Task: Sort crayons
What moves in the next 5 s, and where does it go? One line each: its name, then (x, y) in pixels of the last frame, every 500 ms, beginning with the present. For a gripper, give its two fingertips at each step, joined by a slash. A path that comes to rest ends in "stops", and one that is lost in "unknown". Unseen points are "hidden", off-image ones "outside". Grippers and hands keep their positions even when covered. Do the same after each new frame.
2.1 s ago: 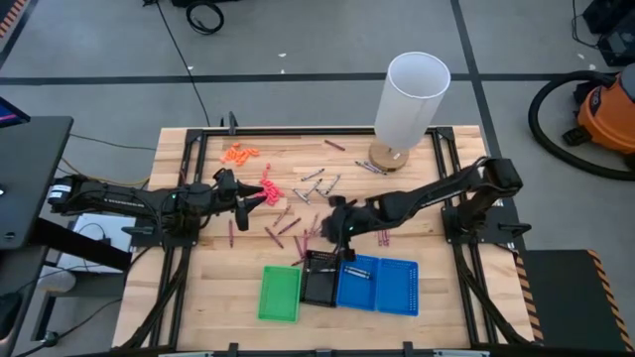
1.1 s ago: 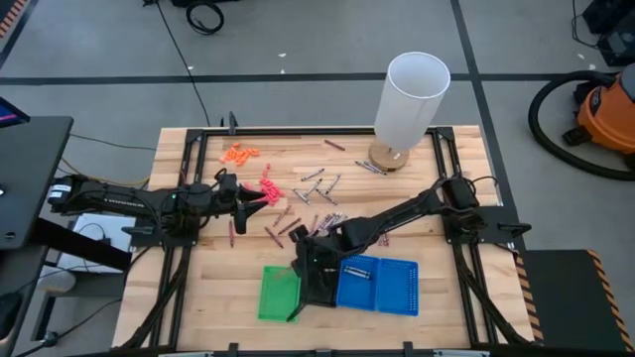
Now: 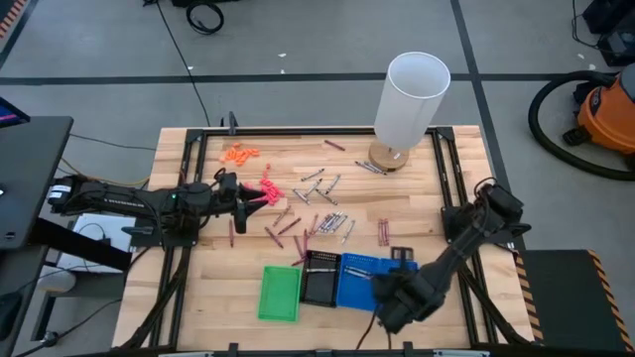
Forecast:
robot's left gripper: (266, 193)/(268, 201) (266, 186)/(268, 194) (266, 186)/(268, 194) (266, 186)/(268, 194) (266, 187)/(268, 195) (266, 187)/(268, 195) (266, 185)/(268, 194) (267, 187)/(269, 196) (265, 180)/(267, 190) (264, 174)/(266, 184) (264, 175)/(267, 184)
robot's right gripper: (394, 282)/(394, 280) (413, 285)/(414, 283) (407, 290)/(409, 288) (404, 295)/(406, 294) (399, 295)/(404, 293) (386, 279)/(391, 275) (358, 237)/(360, 231) (339, 215)/(340, 210) (333, 196)/(336, 189) (325, 200)/(328, 193) (329, 203)/(331, 197)

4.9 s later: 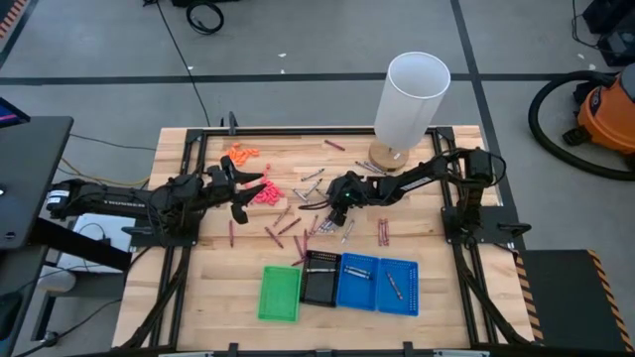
grey crayon: (323, 194) (323, 195) (327, 197) (327, 205) (327, 223) (331, 239) (331, 250) (356, 272) (359, 270) stops
robot's right gripper: (328, 203)/(331, 196) (332, 202)/(333, 199) (335, 201)/(336, 199) (332, 205)/(333, 203) (332, 228)/(332, 226) (334, 243)/(334, 241) (339, 252)/(339, 250) (363, 274)/(363, 272) (366, 274)/(367, 269) (358, 256)/(359, 250) (354, 239)/(354, 232)

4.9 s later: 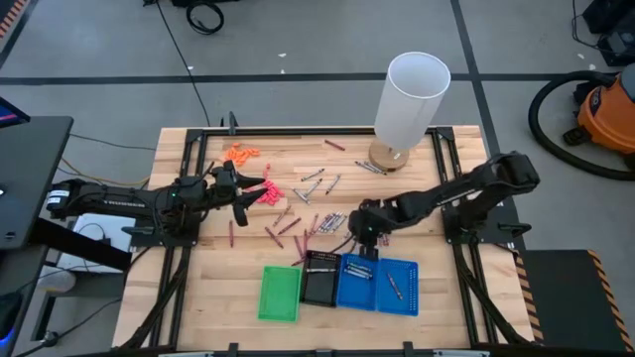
robot's left gripper: (265, 180)/(268, 189) (265, 180)/(268, 189) (266, 184)/(268, 192) (266, 184)/(268, 192) (266, 184)/(268, 192) (266, 183)/(268, 191) (267, 185)/(269, 194) (262, 189)/(261, 200) (249, 185)/(246, 196) (244, 194)/(239, 206) (262, 200)/(259, 212)
robot's right gripper: (354, 240)/(354, 234) (348, 234)/(348, 228) (347, 232)/(345, 226) (348, 232)/(347, 227) (349, 232)/(348, 227) (349, 232)/(348, 227) (349, 231)/(348, 226) (342, 226)/(341, 220) (351, 230)/(348, 223) (360, 232)/(357, 225) (361, 234)/(357, 227)

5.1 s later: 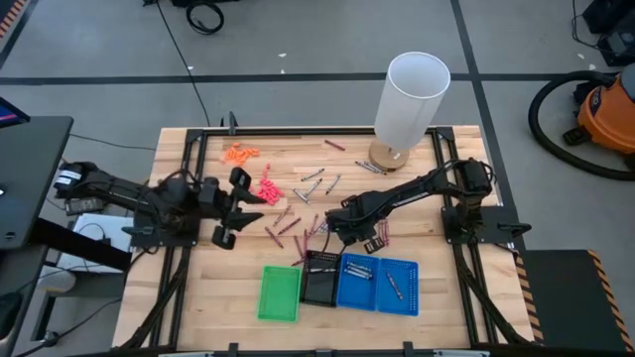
robot's right gripper: (362, 235)/(358, 228) (353, 230)/(352, 224) (349, 222)/(353, 217) (346, 224)/(350, 219) (349, 225)/(354, 220) (350, 223)/(354, 218) (351, 222)/(351, 221) (338, 222)/(339, 221) (313, 263)/(313, 262) (313, 274)/(312, 269) (319, 252)/(319, 245)

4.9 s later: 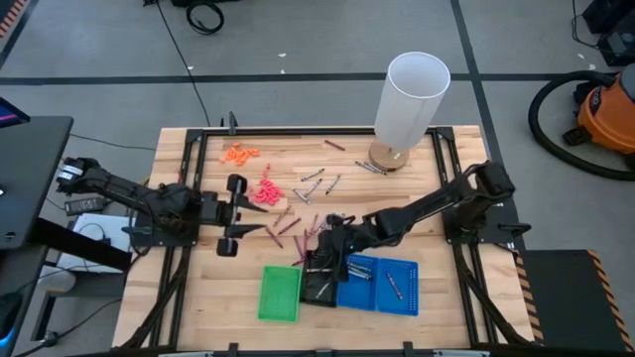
robot's left gripper: (268, 210)/(266, 223) (274, 188)/(275, 200) (274, 190)/(275, 201) (275, 190)/(275, 201) (275, 190)/(276, 202) (275, 189)/(276, 201) (277, 195)/(278, 205) (275, 195)/(277, 204) (259, 213)/(262, 221) (249, 213)/(253, 221) (243, 215)/(248, 223)
robot's right gripper: (316, 259)/(316, 252) (337, 226)/(338, 219) (337, 207)/(339, 201) (339, 204)/(340, 198) (339, 194)/(341, 188) (337, 197)/(339, 191) (326, 198)/(328, 193) (324, 206)/(325, 200) (330, 213)/(331, 207) (331, 213)/(332, 207) (330, 207)/(331, 201)

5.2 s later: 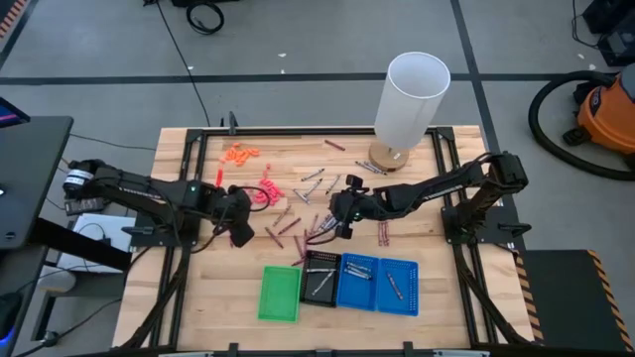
dark pink crayon: (231, 233) hidden hidden hidden hidden hidden hidden hidden hidden (303, 230) (311, 225)
robot's left gripper: (241, 218)/(246, 226) (234, 229)/(240, 235) (229, 231)/(236, 237) (227, 232)/(234, 237) (228, 232)/(235, 237) (230, 236)/(235, 240) (235, 237)/(235, 237) (260, 229)/(261, 229) (291, 240)/(291, 240) (303, 229)/(303, 229) (311, 235)/(311, 236)
robot's right gripper: (329, 208)/(330, 202) (322, 211)/(323, 204) (324, 210)/(325, 204) (323, 211)/(324, 205) (322, 213)/(323, 206) (322, 214)/(323, 207) (321, 214)/(323, 207) (324, 212)/(325, 206) (342, 201)/(344, 195) (327, 214)/(329, 207) (326, 218)/(328, 208)

